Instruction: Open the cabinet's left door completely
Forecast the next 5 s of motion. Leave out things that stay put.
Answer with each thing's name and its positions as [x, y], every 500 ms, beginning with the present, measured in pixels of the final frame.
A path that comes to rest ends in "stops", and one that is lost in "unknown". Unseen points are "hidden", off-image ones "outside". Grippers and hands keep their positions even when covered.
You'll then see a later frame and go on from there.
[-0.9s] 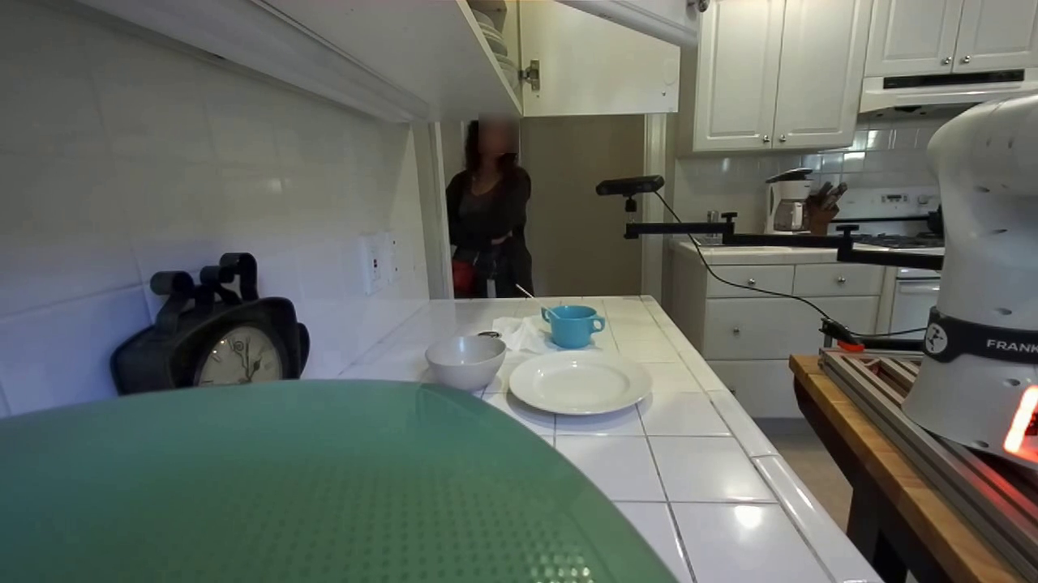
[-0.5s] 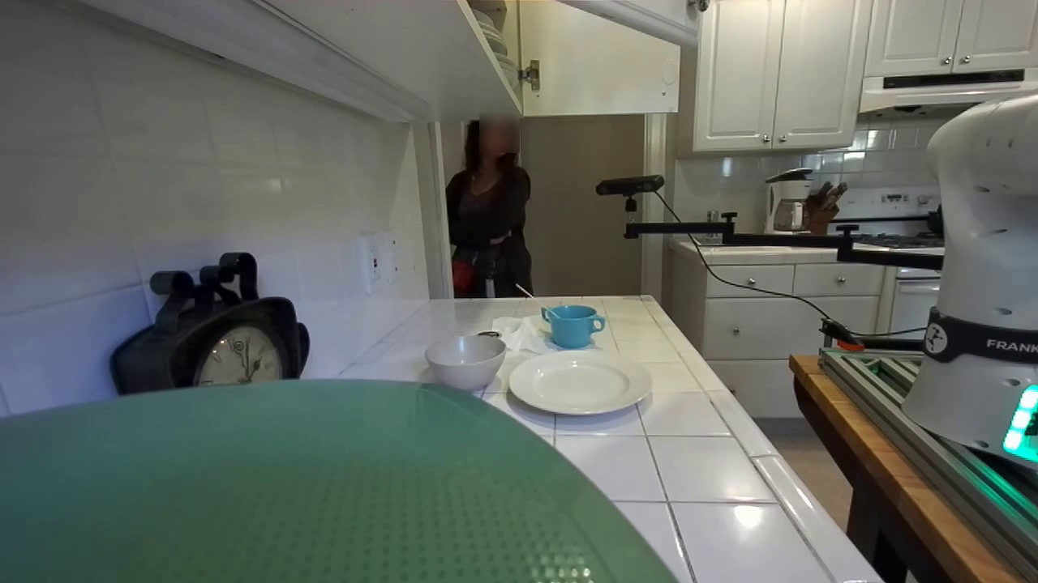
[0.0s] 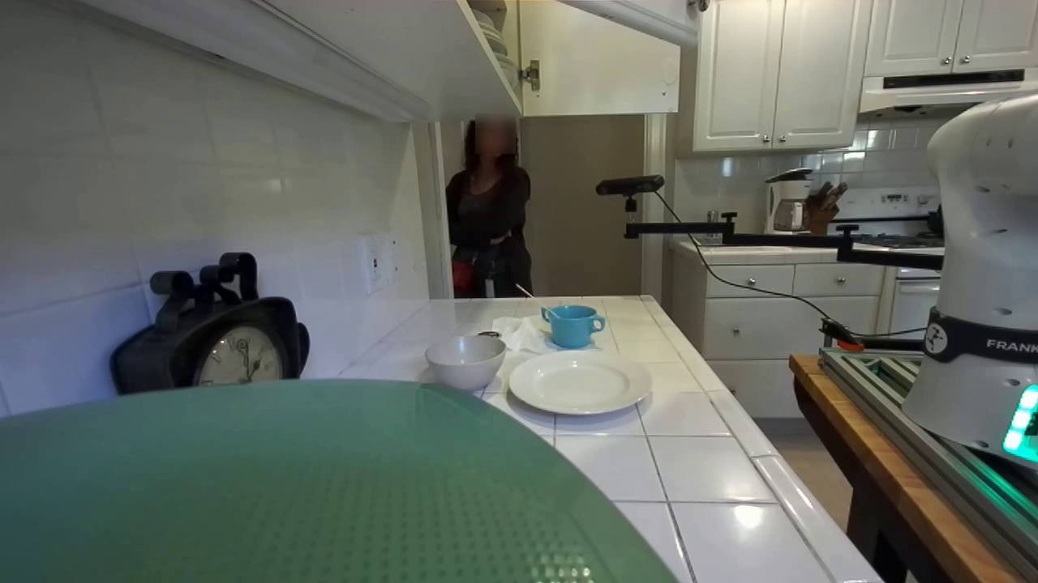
white cabinet door: [649, 15] [649, 15] [655, 15] [660, 13] [660, 13] [660, 13] [660, 13] [661, 13] [668, 12] [675, 12] [681, 11]

